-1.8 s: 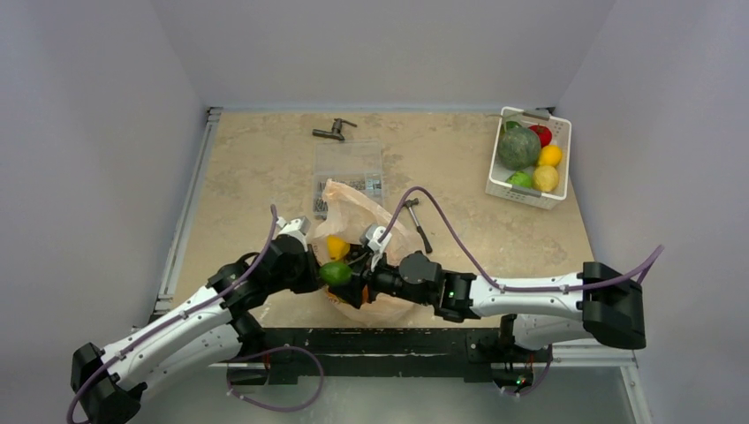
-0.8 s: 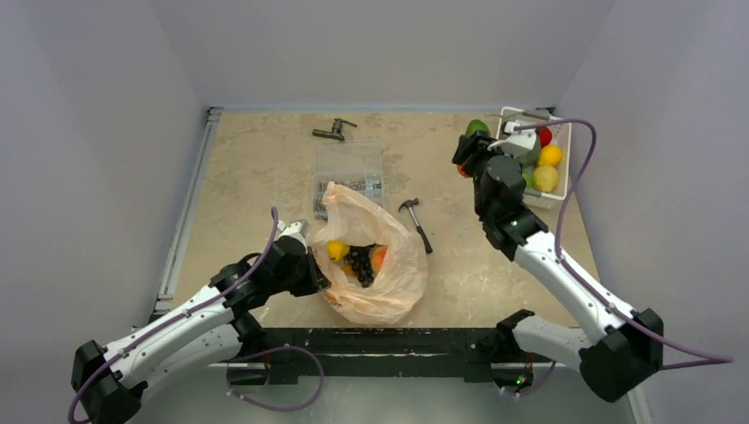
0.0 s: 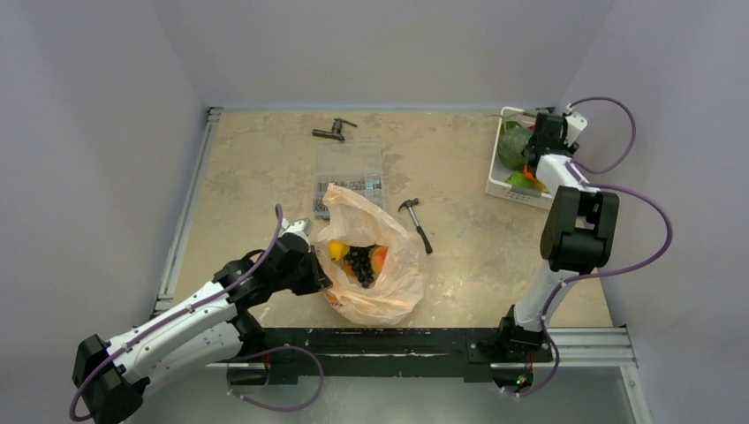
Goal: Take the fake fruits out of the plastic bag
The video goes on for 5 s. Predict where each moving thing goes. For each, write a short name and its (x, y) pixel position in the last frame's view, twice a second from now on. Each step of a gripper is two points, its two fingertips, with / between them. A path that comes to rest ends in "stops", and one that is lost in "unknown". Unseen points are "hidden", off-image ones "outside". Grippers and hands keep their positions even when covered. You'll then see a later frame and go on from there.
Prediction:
orange-pink peach: (379, 259) (379, 259) (380, 260) (380, 261) hidden hidden hidden hidden (373, 249) (413, 221) hidden
robot's left gripper: (331, 283)/(331, 283) (331, 283)/(331, 283) (333, 283)/(333, 283) (337, 286)/(337, 286) (340, 291)/(340, 291) stops
robot's right gripper: (537, 153)/(551, 163) (531, 144)/(558, 161) (434, 177)/(461, 181) (387, 245)/(402, 227) (365, 265)/(379, 254) (372, 258)/(395, 244) (372, 257)/(395, 244) (359, 264)/(380, 251) (346, 265)/(362, 251) (419, 199)/(446, 197) (503, 133)/(526, 144)

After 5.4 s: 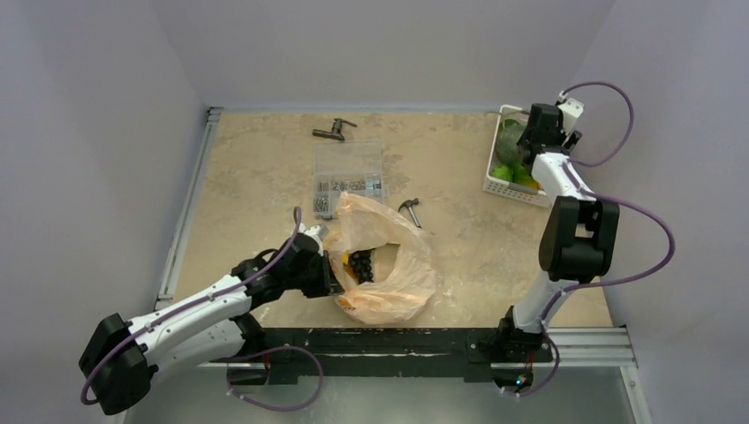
robot's right gripper: (535, 141)/(556, 153) (530, 142)/(558, 157) (517, 120)/(549, 135) (418, 177)/(451, 176) (376, 252)/(394, 235) (349, 273)/(359, 268) (340, 266)/(351, 261) (330, 257)/(340, 254) (338, 260)/(348, 257) (344, 258)/(344, 258) (355, 253)/(355, 253)

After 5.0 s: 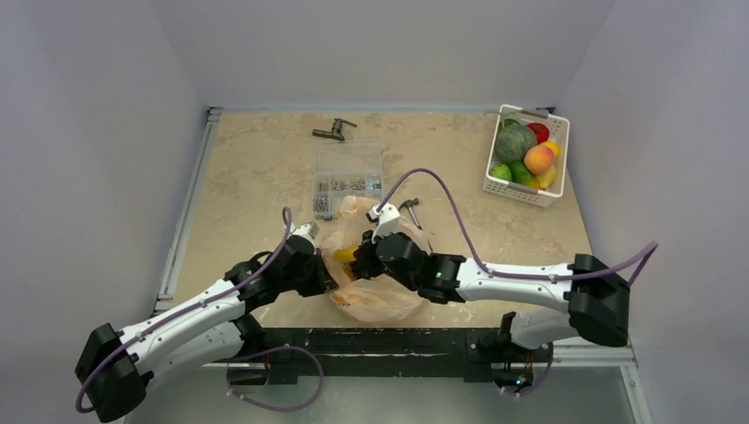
yellow pear: (345, 252) (359, 249) (426, 179) (481, 136) hidden hidden hidden hidden (556, 129) stops
robot's right gripper: (354, 253)/(354, 253) (374, 245)/(374, 245) (437, 171)/(437, 171) (517, 118)/(517, 118) (565, 103)/(565, 103) (556, 110)/(556, 110) (543, 105)/(562, 113) (531, 83)/(562, 98) (433, 184)/(462, 185) (365, 272)/(380, 261) (379, 294)/(392, 287)

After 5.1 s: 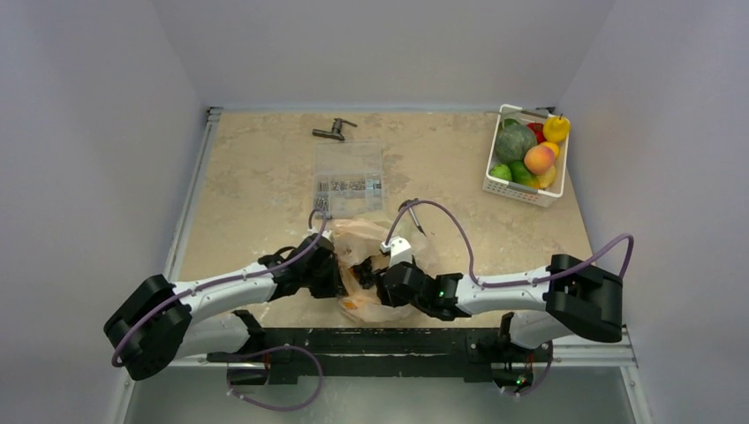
dark grape bunch: (364, 273) (363, 271) hidden (360, 253) (380, 232) (398, 213) hidden hidden hidden hidden hidden
robot's right gripper: (377, 293)/(394, 285) (347, 269)/(366, 261) (354, 267)/(360, 264) (343, 265)/(344, 264) (358, 277)/(359, 276) (413, 202)/(414, 201) (489, 153)/(490, 154) (518, 69)/(519, 70) (534, 79)/(535, 79) (509, 97)/(527, 105) (488, 96)/(514, 108)

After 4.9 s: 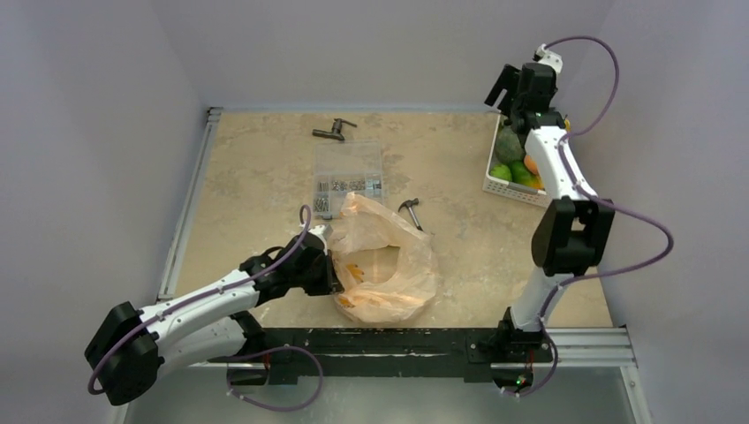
bright green round fruit: hidden hidden hidden hidden hidden hidden hidden hidden (366, 241) (451, 187) hidden
robot's right gripper: (493, 94)/(519, 106) (423, 192)/(448, 193) (384, 255)/(400, 243) (357, 268)/(372, 255) (354, 237)/(377, 224) (375, 225)/(404, 213) (385, 228)/(405, 219) (356, 247)/(372, 237) (355, 253)/(368, 241) (451, 179)/(473, 179) (539, 178)/(553, 191)

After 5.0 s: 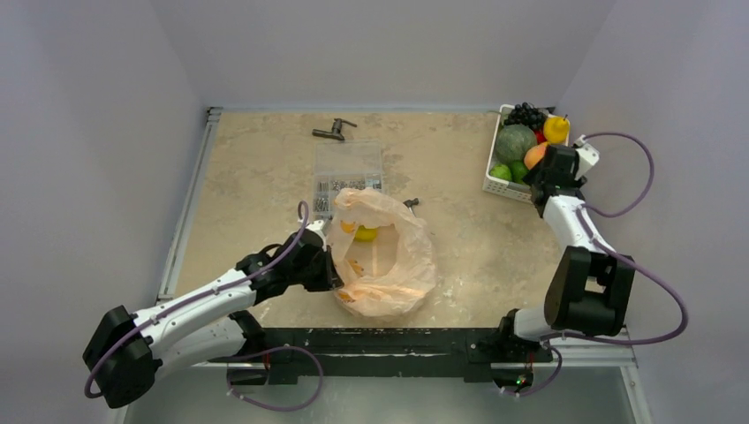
yellow oblong fruit: (365, 232) (365, 232) (365, 232) (365, 232) (366, 233) (365, 232) hidden hidden hidden hidden (344, 242)
robot's left gripper: (342, 283)/(342, 283) (340, 287)/(340, 287) (340, 287)/(340, 287) (341, 288)/(341, 288) (341, 289)/(341, 289) (339, 285)/(339, 285) (334, 283)/(334, 283) (333, 283)/(333, 283) (334, 283)/(334, 283) (331, 282)/(331, 282) (324, 278)/(324, 278)
robot's right gripper: (536, 178)/(551, 191) (551, 168)/(564, 182) (544, 162)/(566, 182) (557, 154)/(579, 177) (474, 154)/(500, 166) (405, 225)/(428, 209) (353, 269)/(367, 252) (346, 246)/(366, 227) (344, 235)/(364, 217) (341, 234)/(351, 224) (354, 254)/(363, 244)

